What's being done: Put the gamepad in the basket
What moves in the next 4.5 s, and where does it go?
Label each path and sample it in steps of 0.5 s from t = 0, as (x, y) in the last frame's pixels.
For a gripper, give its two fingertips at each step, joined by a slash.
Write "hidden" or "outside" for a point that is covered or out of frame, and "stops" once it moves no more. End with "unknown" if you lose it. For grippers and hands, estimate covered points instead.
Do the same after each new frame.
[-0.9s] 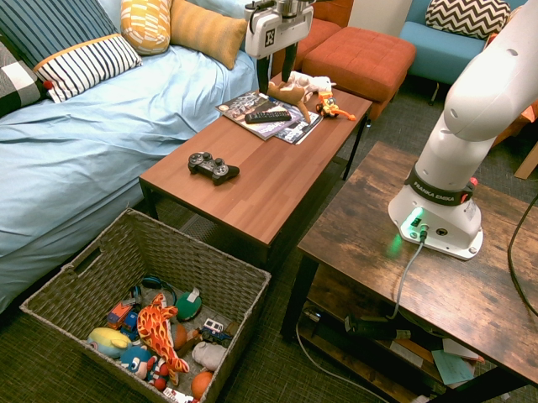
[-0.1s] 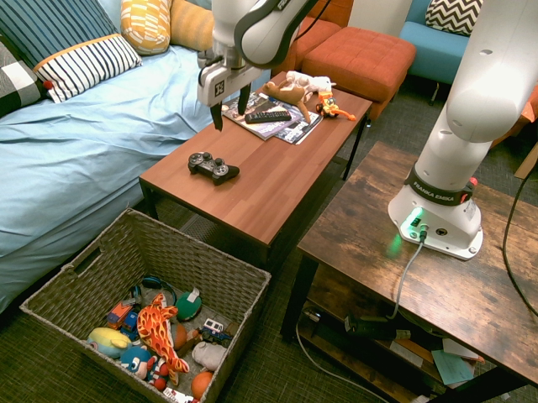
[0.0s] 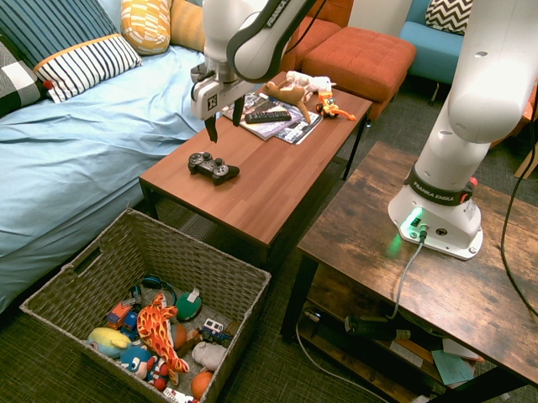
black gamepad: (214, 168) (214, 168) (214, 168) (214, 168) (216, 169) (210, 166) (187, 189) (166, 238) (165, 290) (165, 330)
robot gripper: (214, 143)/(236, 126) (207, 170)/(228, 154) (207, 175)/(228, 159) (208, 177)/(226, 163) (209, 178)/(224, 166) (201, 174)/(215, 162) (174, 199)/(189, 184) (153, 248)/(166, 233) (152, 299)/(165, 284) (143, 313)/(166, 289)

